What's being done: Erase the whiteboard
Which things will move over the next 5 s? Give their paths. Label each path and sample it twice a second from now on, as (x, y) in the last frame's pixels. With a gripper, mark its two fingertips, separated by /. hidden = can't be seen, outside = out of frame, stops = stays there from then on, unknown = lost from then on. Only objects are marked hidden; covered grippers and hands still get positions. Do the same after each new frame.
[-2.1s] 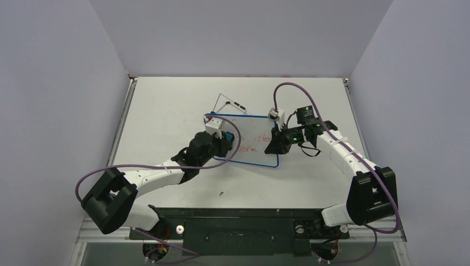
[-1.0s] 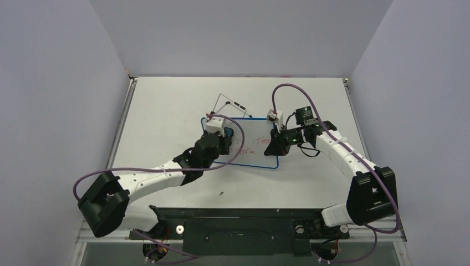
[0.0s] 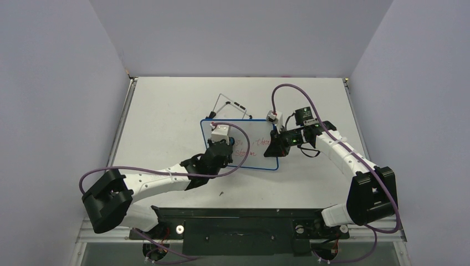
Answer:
blue eraser: (230, 141) (236, 144) (236, 143) (234, 142) (235, 145) (228, 144) (227, 143) (228, 143) (234, 144) (244, 147) (249, 150)
robot's left gripper: (227, 145)/(230, 146) (238, 150)/(241, 151) (228, 143)/(231, 143) (235, 148)/(239, 149) (234, 148)/(237, 149) (227, 150)/(231, 151) (229, 147)/(233, 147) (235, 153)/(238, 154) (230, 146)/(233, 147) (243, 150)/(246, 151) (244, 152)/(247, 154)

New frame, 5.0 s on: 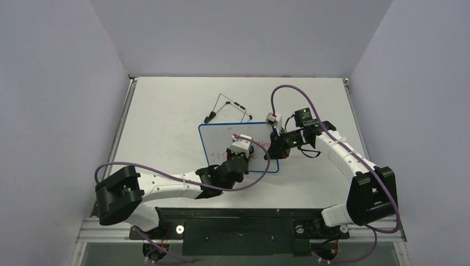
blue eraser: (249, 150) (250, 156) (248, 155) (250, 147) (253, 148) (255, 148) (255, 142) (258, 143) (265, 144) (270, 145) (269, 147)
robot's left gripper: (245, 153)/(248, 154) (246, 158)/(249, 159) (241, 155)/(244, 157) (245, 147)/(248, 148) (253, 155)/(256, 156) (240, 148)/(244, 149) (254, 149)/(258, 150) (252, 147)/(255, 148) (257, 149)/(260, 150) (254, 141)/(257, 143) (253, 151)/(256, 153)

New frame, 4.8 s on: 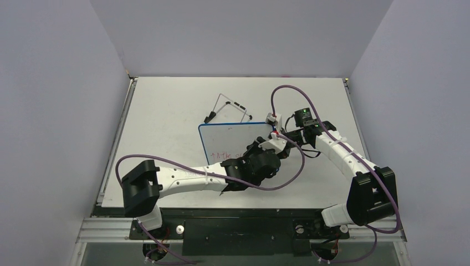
blue eraser: (270, 146) (265, 150) (264, 146) (266, 146) (269, 147) (271, 147) (274, 140) (276, 147) (274, 156) (270, 150) (275, 144)
robot's left gripper: (254, 145)/(257, 147) (248, 149)/(251, 151) (247, 138)/(250, 140) (259, 146)/(262, 149) (253, 153)/(255, 155) (257, 139)/(260, 141) (260, 135)/(263, 137) (261, 144)/(263, 147) (256, 153)/(259, 155) (250, 145)/(252, 148) (259, 145)/(262, 148)

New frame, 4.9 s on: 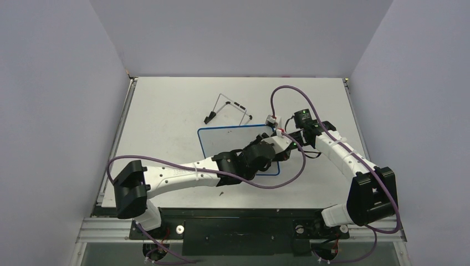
blue eraser: (275, 143) (275, 156) (275, 152) (276, 148) (277, 144) (250, 147) (233, 146) (243, 136) (258, 122) (234, 118) (254, 120)
robot's left gripper: (259, 142)/(261, 145) (254, 155)/(256, 158) (253, 151)/(255, 154) (259, 143)/(261, 146) (256, 145)/(258, 148) (246, 138)/(249, 141) (226, 148)/(229, 149) (240, 140)/(243, 141) (256, 127)/(259, 128) (230, 120)/(233, 121) (254, 124)/(258, 125)

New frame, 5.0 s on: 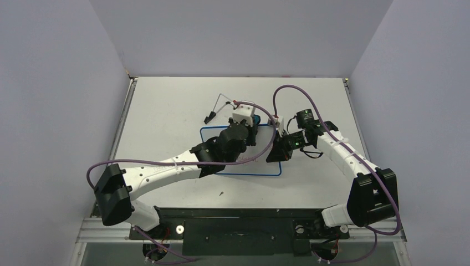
blue eraser: (255, 120) (241, 123) (211, 137) (206, 147) (206, 155) (207, 160) (211, 155) (210, 148) (211, 145) (217, 156) (216, 150)
robot's left gripper: (251, 124)/(255, 125) (239, 124)/(242, 124) (213, 135)/(216, 136) (204, 160)/(207, 160) (206, 167)/(209, 167) (208, 164)/(211, 164) (215, 161)/(218, 161) (212, 153)/(215, 152) (216, 160)/(219, 160) (213, 156)/(216, 156) (218, 150)/(222, 150)

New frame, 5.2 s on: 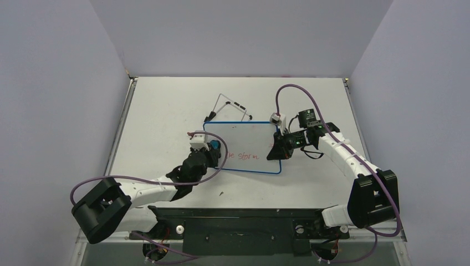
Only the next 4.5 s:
blue eraser: (214, 145) (222, 153) (222, 159) (221, 158) (221, 150) (227, 150) (227, 152) (227, 152) stops
robot's left gripper: (215, 149)/(218, 149) (221, 159)/(224, 159) (218, 156)/(221, 156) (217, 157)/(220, 157) (225, 160)/(228, 161) (224, 149)/(227, 149) (228, 158)/(231, 158) (226, 157)/(229, 158) (221, 151)/(224, 151) (226, 160)/(229, 161)

